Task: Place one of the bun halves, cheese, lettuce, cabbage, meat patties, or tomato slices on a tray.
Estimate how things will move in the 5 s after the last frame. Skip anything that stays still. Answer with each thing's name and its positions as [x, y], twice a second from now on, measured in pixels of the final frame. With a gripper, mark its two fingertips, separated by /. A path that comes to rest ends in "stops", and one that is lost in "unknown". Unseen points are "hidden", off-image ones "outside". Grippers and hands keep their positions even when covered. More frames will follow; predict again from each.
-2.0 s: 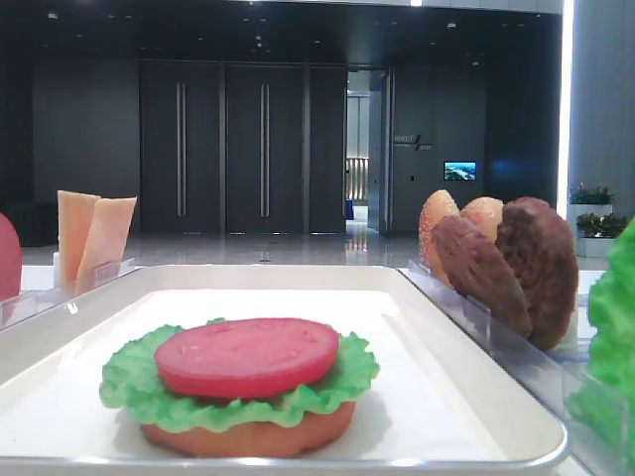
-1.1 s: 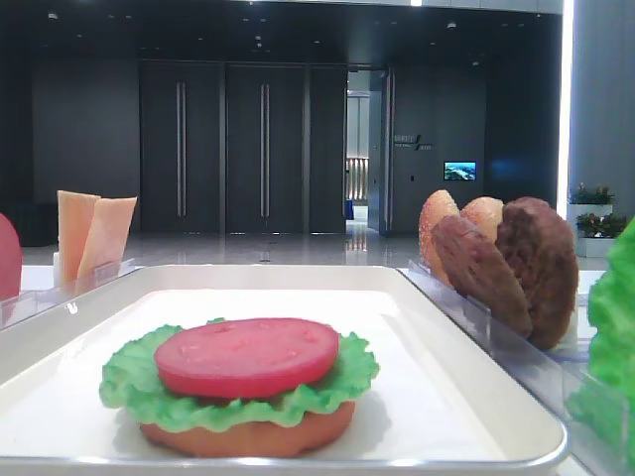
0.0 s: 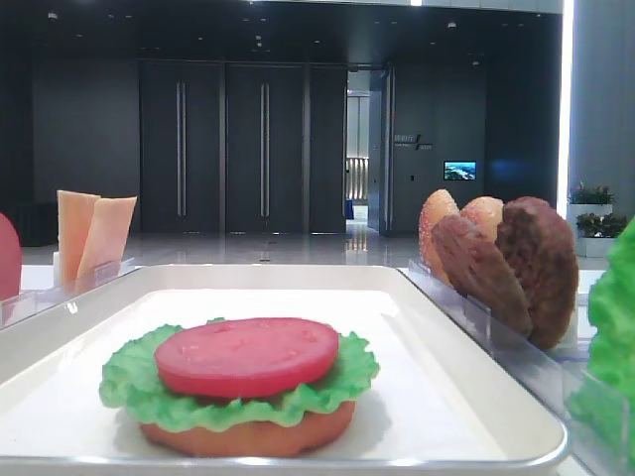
robot's right gripper: outside outside outside outside outside [599, 21]/outside [521, 82]/[598, 87] [488, 129]/[567, 134] [436, 139]/[509, 147] [436, 200]/[509, 205] [431, 228]/[503, 231]

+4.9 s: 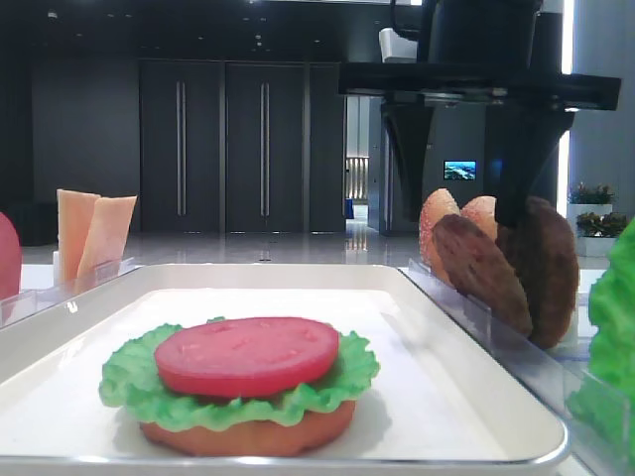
brown meat patty: [482, 278] [482, 278] [483, 278] [484, 262] [485, 246] [485, 230] [470, 143] [419, 92] [281, 138] [233, 162] [200, 194]
robot's right gripper: [429, 221]/[500, 225] [432, 243]/[502, 245] [439, 243]/[498, 244] [450, 267]/[499, 267] [486, 267]/[504, 266] [476, 216]/[494, 215] [465, 132]/[482, 132] [411, 69]/[429, 73] [279, 111]/[299, 124] [208, 144]/[227, 162] [211, 146]/[229, 163]

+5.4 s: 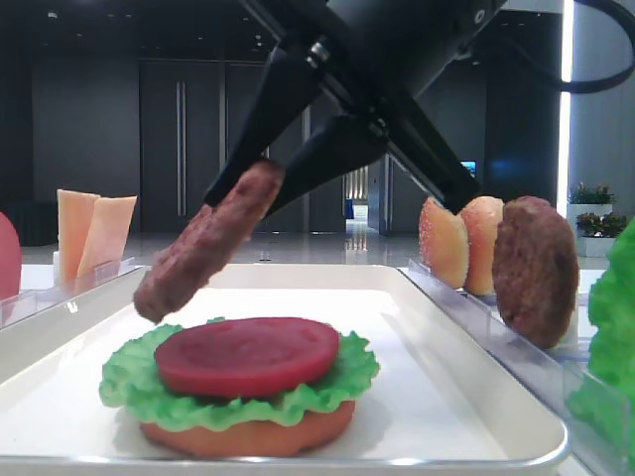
brown meat patty: [209, 242] [216, 232] [209, 267] [208, 274] [214, 283] [228, 294] [243, 313] [248, 329] stops
robot's right gripper: [218, 204]/[236, 219] [230, 198]/[247, 214] [220, 227]/[237, 244] [219, 235]/[236, 252] [218, 235]/[246, 261] [217, 234]/[262, 274] [241, 252]/[312, 304] [286, 206]/[356, 249] [335, 125]/[402, 157] [432, 83]/[499, 100] [619, 108]/outside

